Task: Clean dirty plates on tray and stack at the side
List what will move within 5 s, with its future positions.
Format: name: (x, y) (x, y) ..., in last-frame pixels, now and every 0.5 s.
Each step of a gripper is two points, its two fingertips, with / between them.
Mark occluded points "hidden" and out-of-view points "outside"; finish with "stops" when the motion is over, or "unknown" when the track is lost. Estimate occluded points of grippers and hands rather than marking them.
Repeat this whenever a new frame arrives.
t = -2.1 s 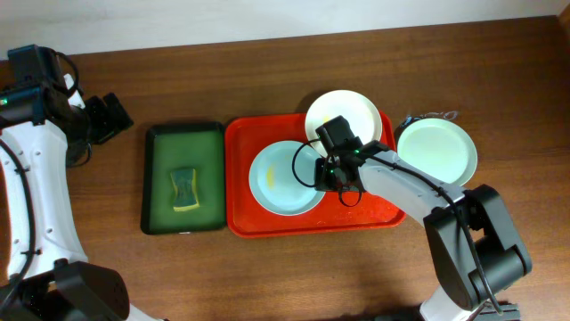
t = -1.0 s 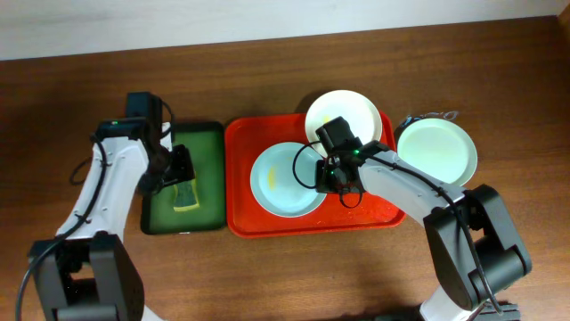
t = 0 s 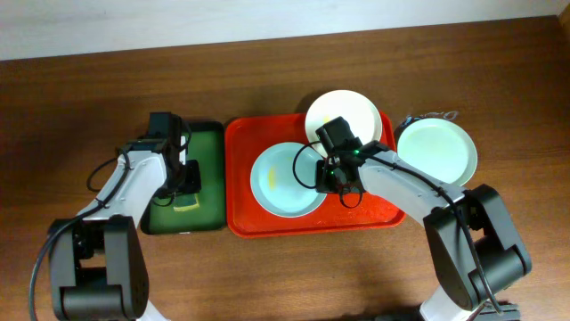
green and yellow sponge: (184, 189) (183, 180) (180, 164) (179, 155) (192, 155) (192, 155) (233, 162) (247, 166) (253, 169) (260, 172) (266, 171)
light blue plate: (289, 179) (287, 181) (285, 184) (284, 185) (277, 184) stops
robot's left gripper: (177, 190)/(193, 187) (186, 192)/(186, 192) (179, 152)/(179, 152) (180, 153)/(180, 153) (194, 153)/(194, 153) (194, 153)/(194, 153) (230, 154)/(230, 154) (258, 173)/(258, 173) (274, 170)/(274, 170) (261, 171)/(261, 171) (270, 162)/(270, 162)
robot's right gripper: (328, 184)/(329, 184) (325, 184)/(331, 184) (319, 190)/(325, 190) (323, 186)/(324, 186) (315, 183)/(317, 184) stops

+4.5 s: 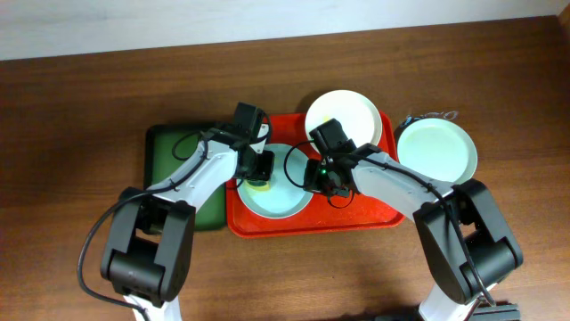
green and yellow sponge: (260, 172) (266, 171) (272, 170) (264, 176) (255, 174) (258, 183) (205, 161) (183, 160) (182, 169) (186, 179) (185, 178)
robot's left gripper: (261, 171)/(261, 171) (270, 162)/(270, 162) (270, 169)/(270, 169) (262, 165)/(262, 165) (277, 172)/(277, 172) (259, 185)/(259, 185) (225, 146)/(225, 146) (185, 160)/(185, 160) (184, 169)/(184, 169) (177, 178)/(193, 177) (84, 147)/(125, 121)

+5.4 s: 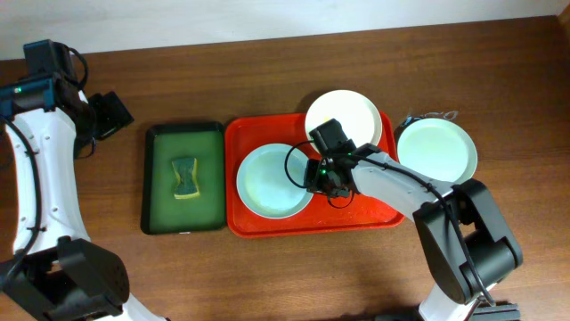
light blue plate: (275, 181) (275, 181) (276, 165) (234, 162) (190, 160) (171, 152) (180, 129) (186, 123) (204, 137) (258, 147) (358, 148)
robot's right gripper: (308, 185)/(317, 187) (312, 184)/(315, 185) (317, 173)/(317, 173) (273, 146)/(273, 146) (237, 150)/(237, 150) (204, 134)/(204, 134) (200, 109)/(201, 109) (204, 108)/(204, 108) (227, 131)/(227, 131) (316, 107)/(316, 107) (477, 150)/(477, 150)

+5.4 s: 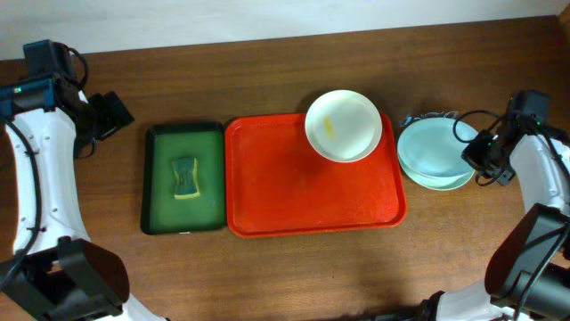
white plate: (344, 126) (344, 126) (344, 126) (344, 126) (339, 134) (335, 142) (305, 179) (299, 185) (300, 182) (306, 177) (310, 176)
robot's right gripper: (477, 165)/(477, 166) (472, 156)/(495, 175) (411, 143)/(441, 158) (377, 110)/(406, 115) (378, 112)/(389, 114) (372, 137)/(372, 137) (333, 188)/(342, 189) (333, 181)/(337, 181) (339, 184)/(340, 184) (341, 175)/(360, 176) (367, 144)/(407, 157)

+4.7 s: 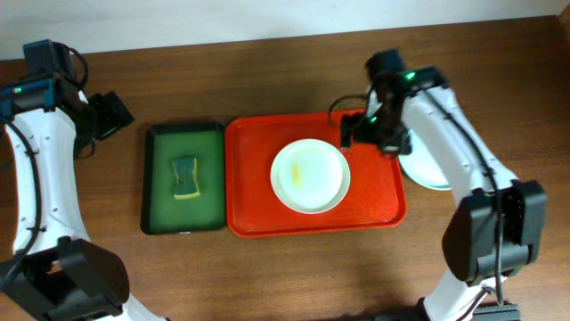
green and yellow sponge: (185, 178) (185, 178) (185, 178) (185, 178) (185, 178) (185, 178) (185, 178) (185, 179) (177, 160) (198, 148) (236, 161)
white plate: (310, 176) (310, 176) (310, 176) (310, 176) (311, 176) (311, 176) (311, 176) (310, 176) (303, 177) (292, 178) (281, 180)
robot's left gripper: (84, 148)/(125, 121) (84, 148)/(125, 121) (84, 148)/(125, 121) (141, 156)/(173, 143) (167, 167)/(197, 160) (174, 171)/(193, 168) (177, 176)/(194, 173) (185, 180)/(188, 179) (174, 141)/(174, 141) (198, 145)/(198, 145) (234, 152)/(234, 152)
robot's right gripper: (345, 144)/(386, 150) (362, 163)/(402, 175) (360, 170)/(398, 181) (337, 171)/(354, 172) (346, 177)/(353, 178) (349, 177)/(350, 177) (349, 177)/(350, 177) (349, 177)/(350, 177) (339, 180)/(339, 180) (334, 182)/(334, 182) (311, 184)/(312, 184)

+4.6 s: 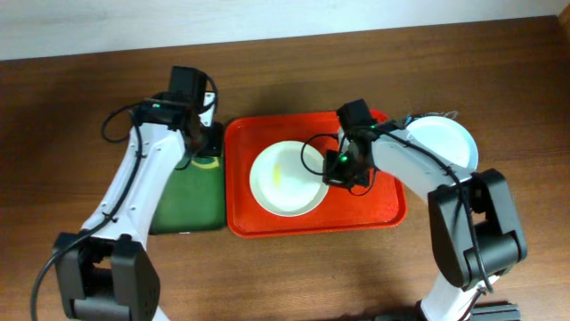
green and yellow sponge: (207, 149) (244, 164) (263, 169) (271, 170) (265, 173) (270, 170) (261, 165) (243, 160) (185, 160) (191, 181) (191, 181)
white plate: (289, 178) (279, 180) stops
robot's left gripper: (207, 146)/(207, 146) (244, 157)/(244, 157) (263, 173)/(263, 173) (260, 152)/(260, 152) (278, 186)/(278, 186) (264, 168)/(264, 168) (271, 161)/(271, 161) (282, 184)/(282, 184) (187, 158)/(187, 158) (159, 157)/(201, 149) (76, 127)/(123, 103)
robot's right gripper: (327, 183)/(327, 183) (313, 183)/(313, 183) (316, 186)/(316, 186) (317, 186)/(317, 186) (317, 187)/(317, 187) (317, 187)/(317, 187) (317, 187)/(317, 187) (317, 187)/(317, 187) (317, 187)/(317, 187) (317, 187)/(318, 187) (313, 185)/(323, 187)

